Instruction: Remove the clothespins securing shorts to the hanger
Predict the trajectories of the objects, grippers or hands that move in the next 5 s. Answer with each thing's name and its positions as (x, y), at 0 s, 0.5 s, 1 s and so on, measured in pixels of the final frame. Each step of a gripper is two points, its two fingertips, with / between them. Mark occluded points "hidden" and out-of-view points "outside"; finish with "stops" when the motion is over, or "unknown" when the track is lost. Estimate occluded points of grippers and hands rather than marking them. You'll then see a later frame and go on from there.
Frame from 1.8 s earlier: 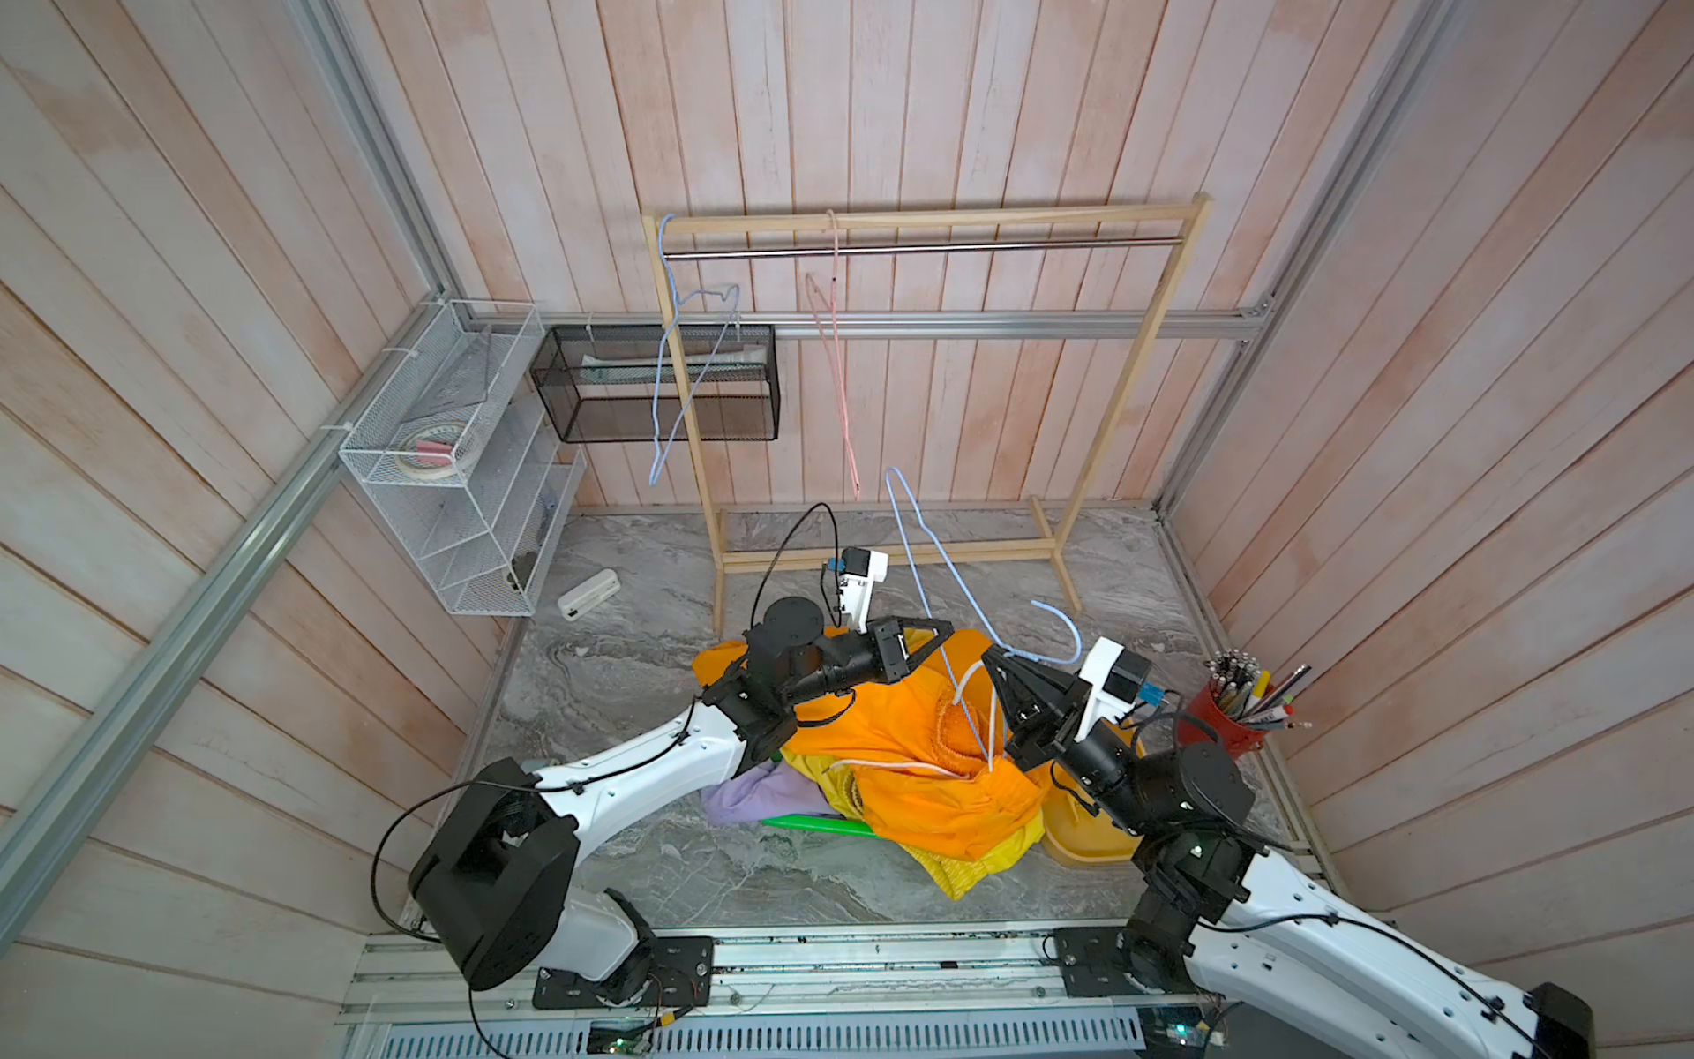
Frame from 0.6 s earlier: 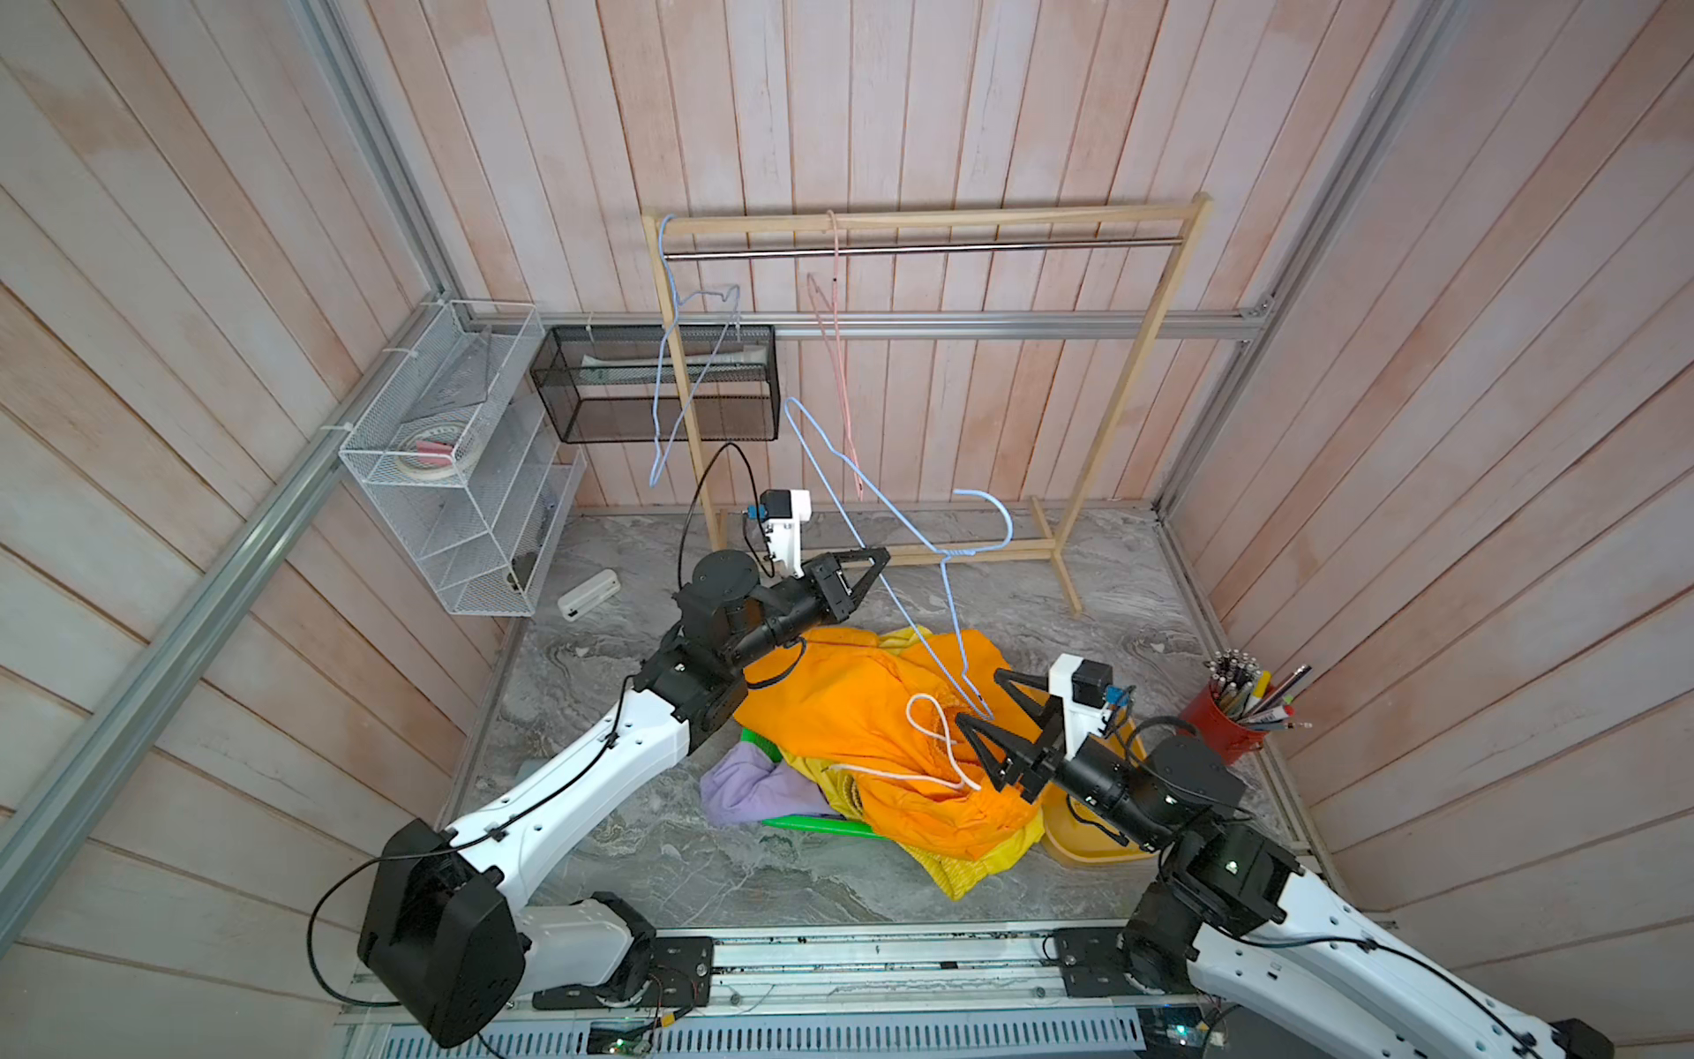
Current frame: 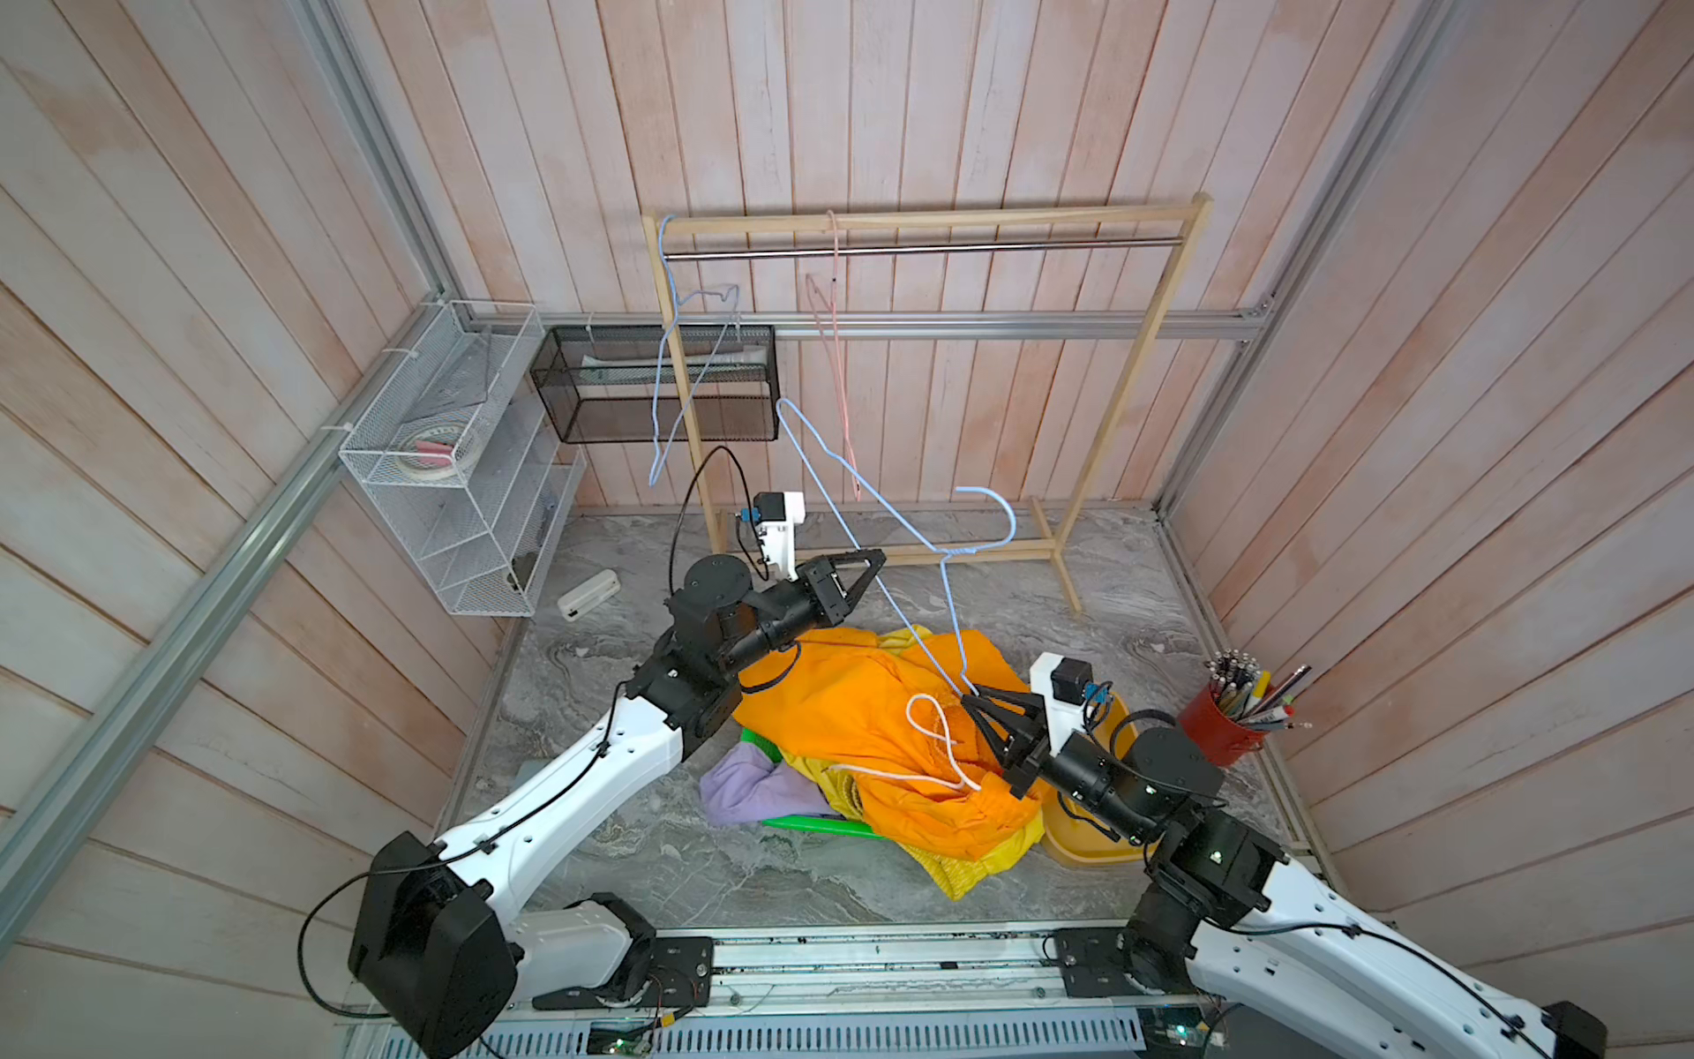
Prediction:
light blue wire hanger: (895, 532) (971, 504) (1039, 480) (1058, 454) (1035, 387) (1017, 347) (1006, 307) (995, 303) (985, 304) (978, 303) (968, 288)
robot's left gripper: (881, 557)/(882, 556) (878, 557)/(885, 556) (860, 579)/(895, 573) (841, 623)/(874, 621) (830, 646)/(864, 650) (830, 655)/(866, 659) (837, 654)/(873, 656) stops
robot's right gripper: (964, 697)/(972, 688) (974, 693)/(976, 691) (1019, 673)/(1021, 671) (1024, 629)/(1027, 628) (1020, 546)/(1023, 546) (1006, 484)/(1009, 484) (999, 446)/(1003, 445) (989, 434)/(992, 434) (982, 439)/(985, 438) stops

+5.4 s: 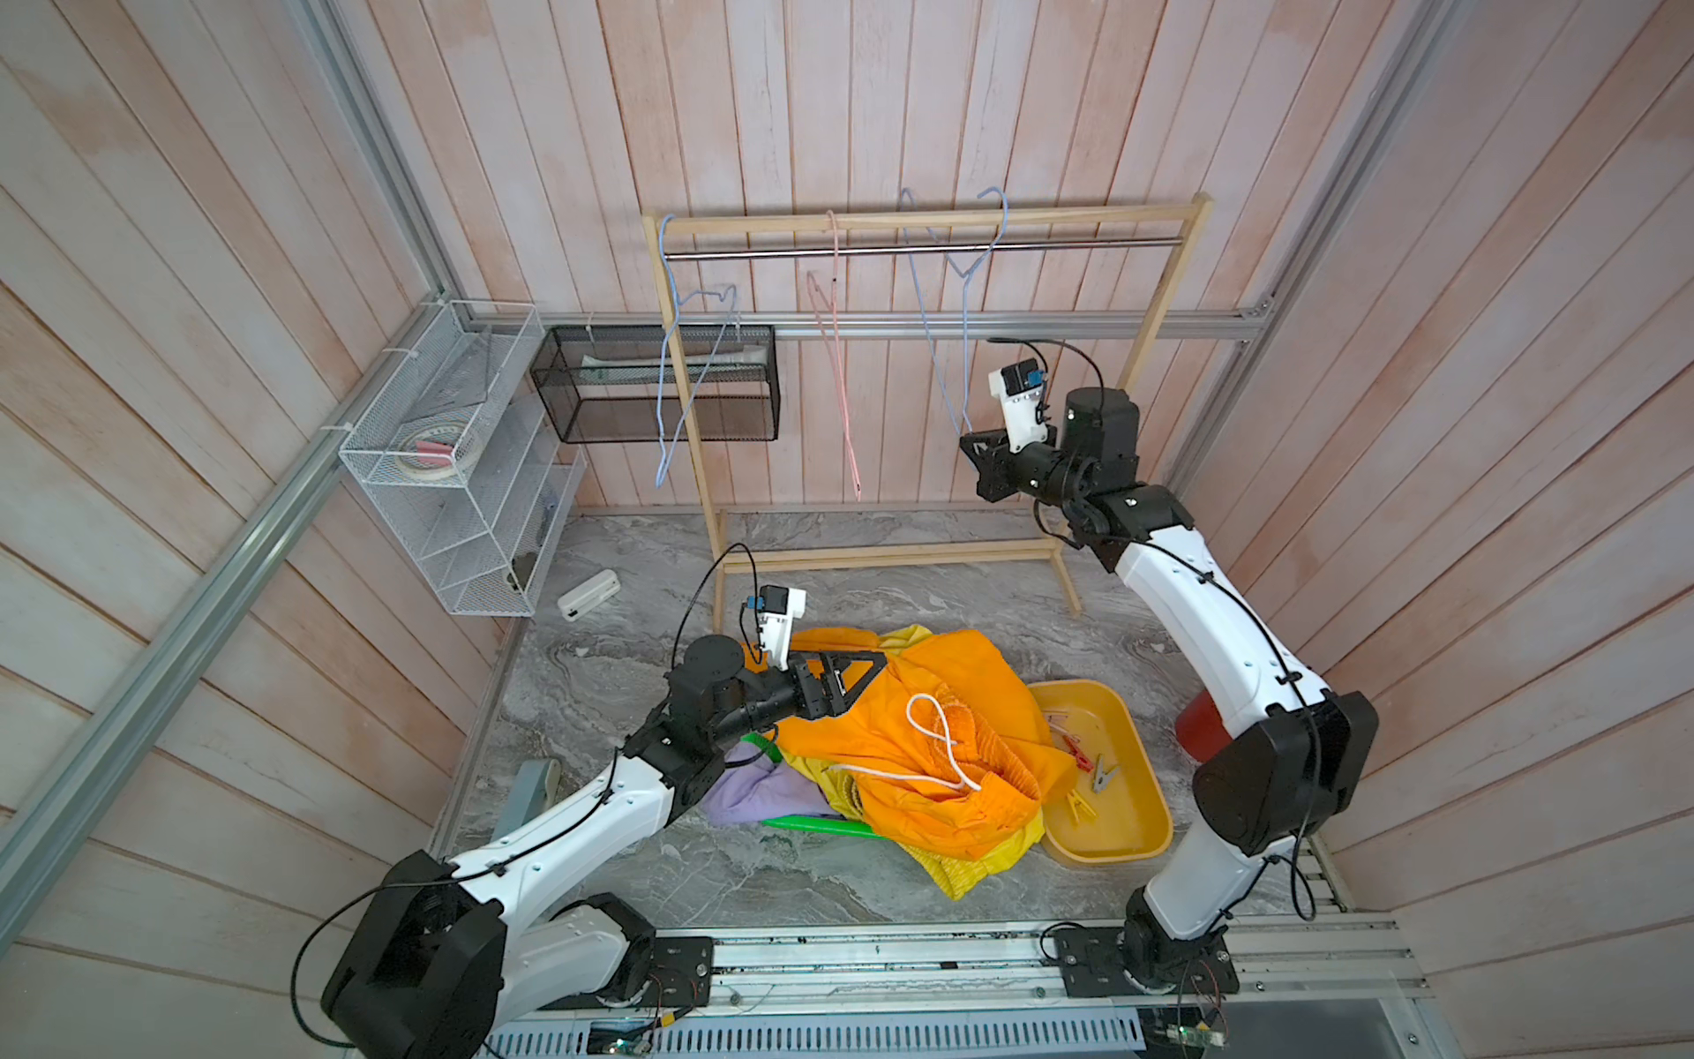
light blue wire hanger: (953, 297) (940, 318) (957, 333) (969, 349) stops
orange shorts: (908, 733) (908, 733) (908, 733) (908, 733) (905, 732) (890, 725) (867, 707) (854, 690) stops
green plastic basket: (887, 747) (887, 747) (887, 747) (887, 747) (887, 747) (889, 746) (887, 731) (878, 710) stops
yellow shorts: (926, 781) (926, 781) (926, 781) (926, 781) (926, 780) (925, 775) (918, 751) (909, 726) stops
robot's left gripper: (849, 657)/(883, 659) (850, 656)/(883, 657) (850, 655)/(883, 656) (850, 675)/(883, 676) (859, 725)/(891, 720) (856, 737)/(885, 729) (852, 723)/(874, 710) (844, 705)/(870, 692) (806, 678)/(856, 664) (723, 700)/(780, 677) (671, 736)/(720, 697)
robot's right gripper: (959, 442)/(962, 441) (953, 456)/(955, 455) (955, 487)/(976, 479) (995, 553)/(1021, 545) (1003, 675)/(1024, 674) (955, 732)/(960, 732) (912, 711)/(916, 711) (896, 684)/(897, 684) (902, 662)/(910, 661) (884, 651)/(896, 648) (858, 676)/(869, 672)

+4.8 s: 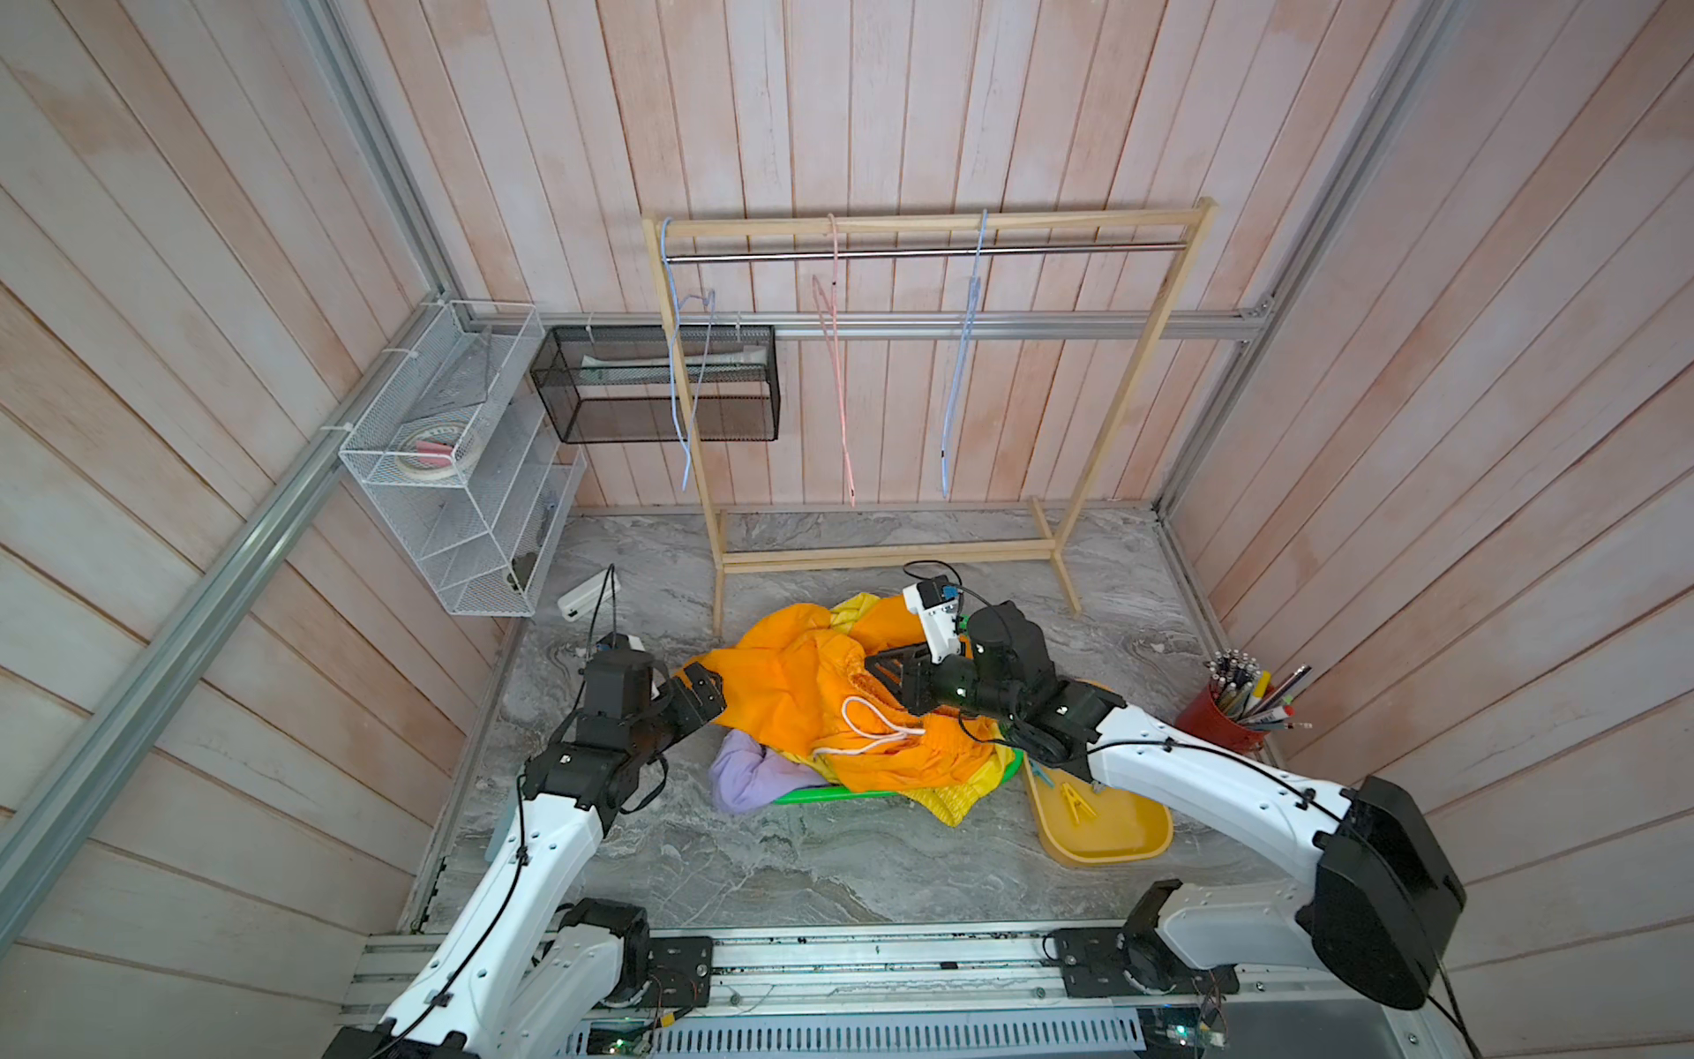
robot's left gripper: (666, 716)/(720, 680) (679, 728)/(721, 691) (694, 692)/(695, 691) (710, 620)/(711, 620) (863, 669)/(864, 669) (889, 717)/(896, 716) (838, 709)/(894, 706) (647, 698)/(711, 678) (585, 692)/(650, 671) (592, 663)/(656, 649) (613, 644)/(676, 636)
robot's right gripper: (866, 662)/(878, 658) (857, 678)/(868, 673) (859, 681)/(869, 676) (854, 700)/(864, 696) (874, 682)/(894, 675) (970, 660)/(1013, 655) (1007, 666)/(1062, 664) (1034, 675)/(1090, 683) (1074, 671)/(1136, 692) (1147, 672)/(1213, 712) (1100, 643)/(1168, 661)

